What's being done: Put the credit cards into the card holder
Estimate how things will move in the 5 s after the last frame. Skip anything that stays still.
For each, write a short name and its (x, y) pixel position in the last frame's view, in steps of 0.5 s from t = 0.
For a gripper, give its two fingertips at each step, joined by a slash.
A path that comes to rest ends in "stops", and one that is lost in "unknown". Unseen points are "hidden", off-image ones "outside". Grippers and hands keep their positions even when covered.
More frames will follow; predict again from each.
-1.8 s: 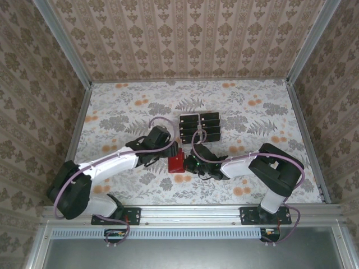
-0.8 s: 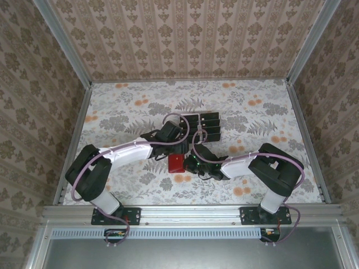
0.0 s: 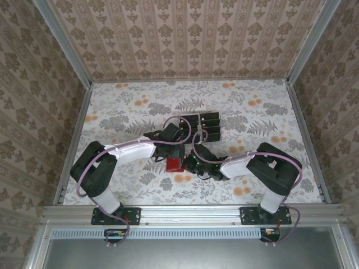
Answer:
robot's left gripper: (167, 151)/(180, 152) (160, 150)/(173, 150) (143, 160)/(156, 158) (142, 165)/(155, 163) (145, 164)/(158, 163) (150, 162)/(164, 161) (150, 162)/(163, 160) (150, 165)/(162, 164) stops
robot's right gripper: (184, 165)/(184, 165) (183, 165)/(183, 165) (183, 165)/(183, 165) (187, 165)/(187, 165) (195, 164)/(199, 166) (191, 155)/(198, 156) (182, 161)/(191, 162) (181, 160)/(190, 161) (179, 159)/(188, 161) (178, 158)/(186, 159) (174, 158)/(182, 160)

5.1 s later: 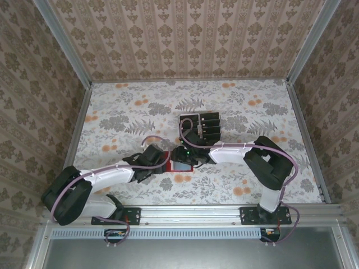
robot's left gripper: (150, 164)/(162, 164) (157, 161)/(169, 162) (159, 161)/(171, 162) (151, 165)/(158, 165) (153, 162)/(160, 162) (154, 161)/(161, 161) (155, 160)/(164, 160) (157, 161)/(167, 162) (159, 162)/(170, 164) stops
robot's right gripper: (173, 158)/(181, 160) (171, 156)/(178, 158) (170, 155)/(177, 159) (171, 151)/(180, 152) (174, 154)/(183, 154) (174, 157)/(184, 157) (169, 155)/(178, 157) stops

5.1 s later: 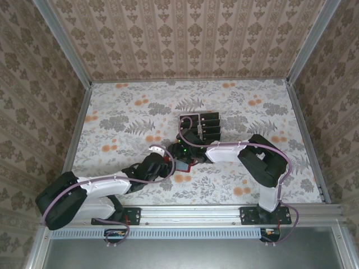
robot's left gripper: (162, 160)/(173, 163) (161, 161)/(172, 163) (161, 160)/(172, 162) (160, 159)/(171, 160) (160, 159)/(171, 159) (160, 159)/(171, 159) (158, 159)/(169, 160) (147, 159)/(160, 158) (140, 161)/(154, 160) (135, 154)/(150, 151) (139, 148)/(155, 147)
robot's right gripper: (169, 154)/(178, 157) (169, 154)/(178, 157) (171, 154)/(182, 158) (175, 156)/(185, 160) (173, 154)/(184, 158) (170, 153)/(181, 157) (166, 151)/(176, 155) (155, 150)/(165, 154) (151, 155)/(163, 157) (163, 145)/(176, 146) (185, 146)/(198, 145)

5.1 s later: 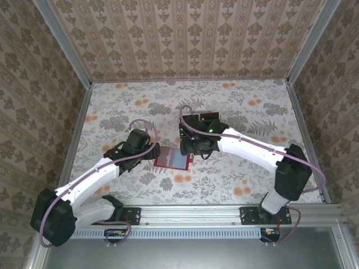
red card holder wallet: (172, 158) (172, 158) (177, 160) (182, 162) stops
robot's left gripper: (140, 148)/(155, 147) (142, 150)/(157, 149) (142, 150)/(158, 149) (145, 152)/(161, 151) (145, 153)/(161, 152) (134, 149)/(154, 146) (132, 149)/(151, 145) stops
robot's right gripper: (185, 150)/(199, 149) (187, 157)/(198, 156) (200, 158)/(201, 158) (204, 160)/(204, 160) (197, 148)/(207, 146) (186, 137)/(195, 131) (183, 140)/(190, 132) (178, 136)/(185, 128) (183, 142)/(190, 135) (187, 139)/(191, 133) (189, 138)/(193, 133)

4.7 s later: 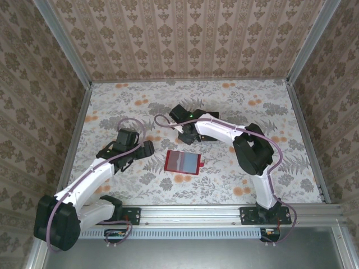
black credit card: (187, 138) (187, 139) (185, 140) (183, 141) (184, 146) (186, 156) (182, 155) (185, 158) stops
robot's left gripper: (130, 152)/(149, 147) (131, 152)/(150, 147) (132, 152)/(151, 148) (133, 152)/(151, 147) (134, 152)/(152, 147) (138, 154)/(157, 153) (140, 153)/(159, 153) (145, 154)/(164, 157) (151, 153)/(170, 158) stops
robot's right gripper: (188, 139)/(192, 133) (190, 138)/(192, 134) (190, 137)/(190, 136) (186, 134)/(186, 134) (184, 129)/(184, 129) (189, 158)/(189, 158) (185, 156)/(185, 156) (189, 160)/(189, 160) stops

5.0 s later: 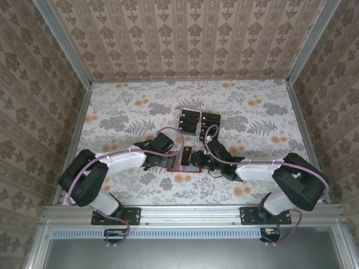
black credit card: (186, 156) (187, 157) (187, 157) (186, 158) (186, 159) (186, 161) (186, 162) (184, 161) (182, 160) (179, 160) (178, 160)
robot's left gripper: (151, 155)/(169, 161) (150, 154)/(168, 159) (154, 153)/(173, 159) (152, 155)/(170, 161) (151, 155)/(170, 161) (151, 155)/(170, 161) (152, 155)/(170, 160) (152, 155)/(171, 160) (152, 155)/(171, 160) (152, 155)/(171, 160) (143, 154)/(163, 157)
robot's right gripper: (190, 157)/(190, 157) (191, 159)/(191, 159) (191, 159)/(191, 159) (190, 158)/(190, 158) (190, 161)/(190, 161) (191, 163)/(191, 163) (191, 164)/(191, 164) (189, 164)/(189, 164) (187, 163)/(187, 163) (184, 162)/(184, 162) (184, 161)/(189, 162)

